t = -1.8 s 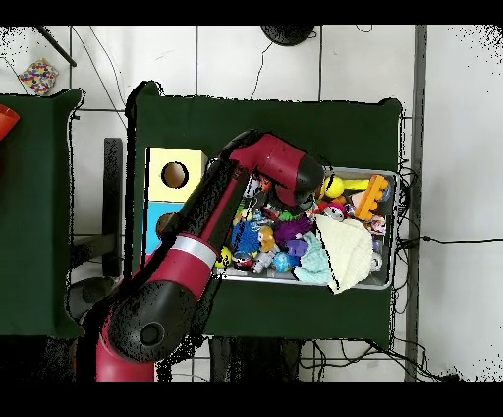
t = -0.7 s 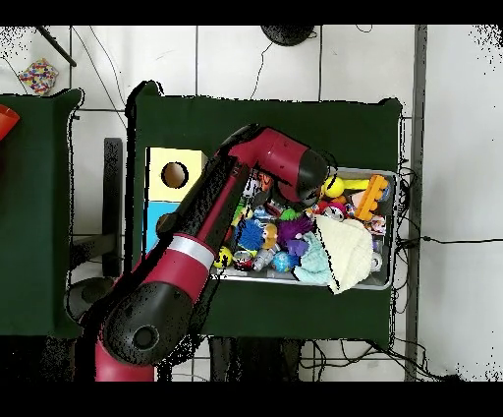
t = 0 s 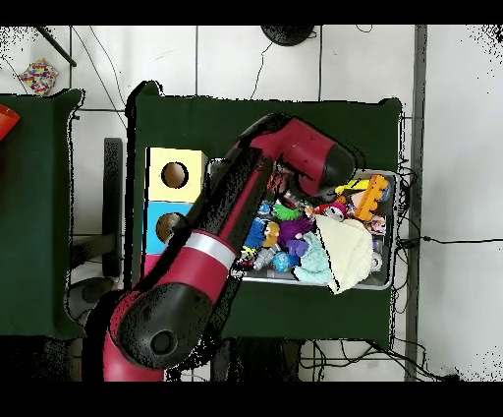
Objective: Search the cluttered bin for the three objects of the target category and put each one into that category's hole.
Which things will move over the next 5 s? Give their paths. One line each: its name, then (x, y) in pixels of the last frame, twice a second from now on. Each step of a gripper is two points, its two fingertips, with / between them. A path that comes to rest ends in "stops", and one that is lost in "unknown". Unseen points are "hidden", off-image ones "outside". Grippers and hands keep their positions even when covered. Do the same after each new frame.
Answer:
gripper: (285, 196)/(285, 196) (334, 186)/(334, 186) (340, 187)/(340, 187) (305, 177)/(305, 177) (284, 173)/(284, 173) (287, 185)/(287, 185) (285, 201)/(285, 201) (277, 199)/(277, 199) (269, 197)/(269, 197) (263, 203)/(269, 192) (260, 208)/(266, 197)

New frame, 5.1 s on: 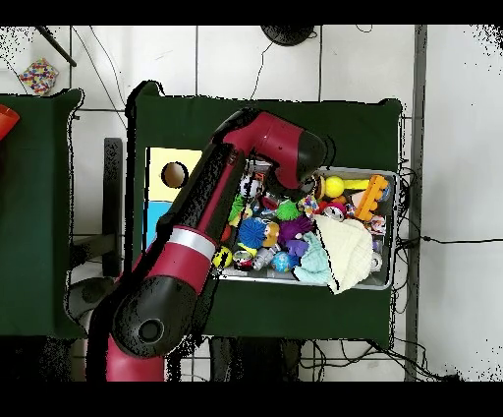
gripper: (260, 210)/(266, 199) (261, 215)/(267, 204) (261, 219)/(267, 208) (262, 219)/(268, 208) (265, 212)/(265, 212) (265, 212)/(265, 212) (267, 211)/(267, 211) (286, 207)/(286, 207) (304, 210)/(304, 210) (306, 204)/(306, 204) (292, 193)/(292, 193)

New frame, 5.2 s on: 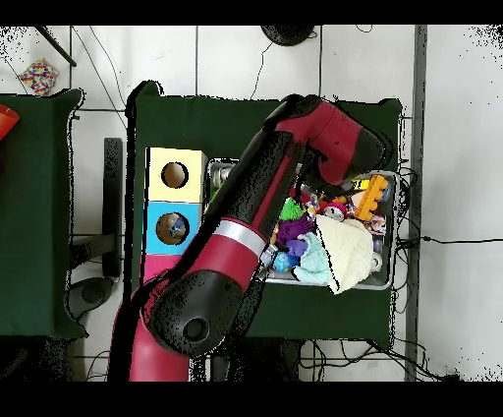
gripper: (290, 192)/(290, 192) (283, 199)/(283, 199) (279, 202)/(279, 202) (276, 202)/(276, 202) (267, 209)/(273, 199) (266, 210)/(272, 199) (265, 213)/(271, 203) (264, 215)/(270, 205) (265, 218)/(271, 208) (266, 220)/(272, 210) (270, 216)/(270, 216)

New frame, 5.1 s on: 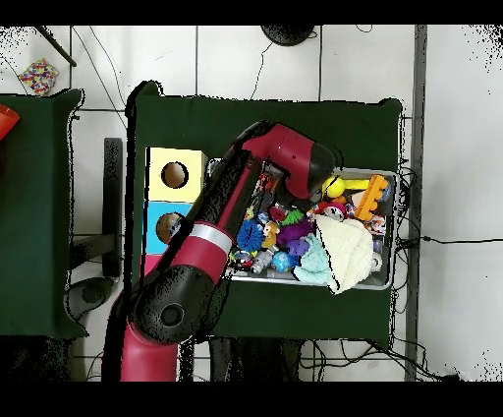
crushed plastic bottle with blue label: (269, 217) (270, 219) (274, 221) (283, 227) hidden hidden hidden hidden hidden hidden hidden
small tan plush animal: (270, 235) (272, 237) (274, 240) (278, 250) hidden hidden hidden (279, 250) stops
gripper: (270, 217)/(270, 216) (271, 219)/(271, 219) (274, 219)/(274, 219) (285, 215)/(285, 214) (293, 207)/(293, 207) (291, 189)/(292, 189) (287, 176)/(287, 175) (280, 170)/(281, 169) (253, 160)/(254, 160) (218, 162)/(219, 162) (216, 165)/(217, 164)

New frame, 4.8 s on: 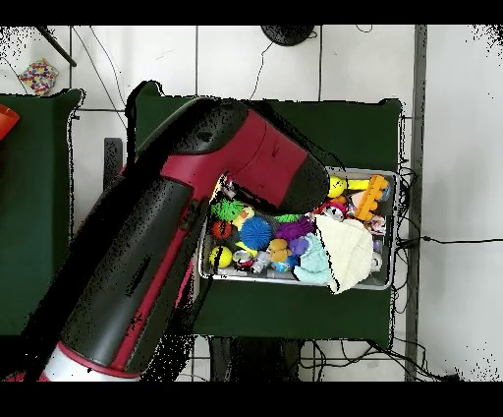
gripper: (214, 165)/(214, 164) (221, 168)/(221, 167) (217, 177)/(218, 177) (200, 180)/(200, 179) (193, 184)/(193, 184) (199, 196)/(199, 196) (202, 205)/(203, 204) (201, 214)/(202, 213) (195, 216)/(195, 215) (190, 217)/(190, 216) (189, 218)/(189, 217)

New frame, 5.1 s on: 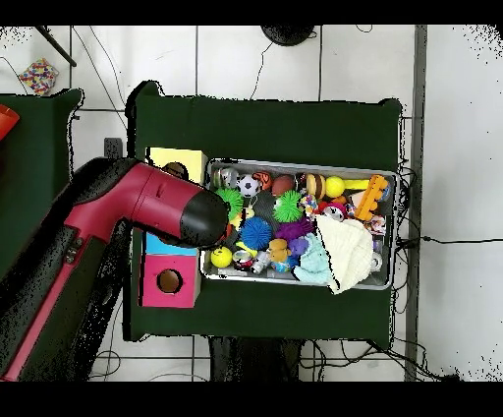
gripper: (189, 219)/(190, 218) (187, 220)/(187, 220) (184, 215)/(184, 215) (182, 209)/(183, 209) (181, 209)/(181, 208) (180, 209)/(181, 208) (179, 210)/(179, 209) (177, 211)/(177, 210) (175, 212)/(175, 212) (175, 213)/(176, 213) (172, 221)/(183, 208)

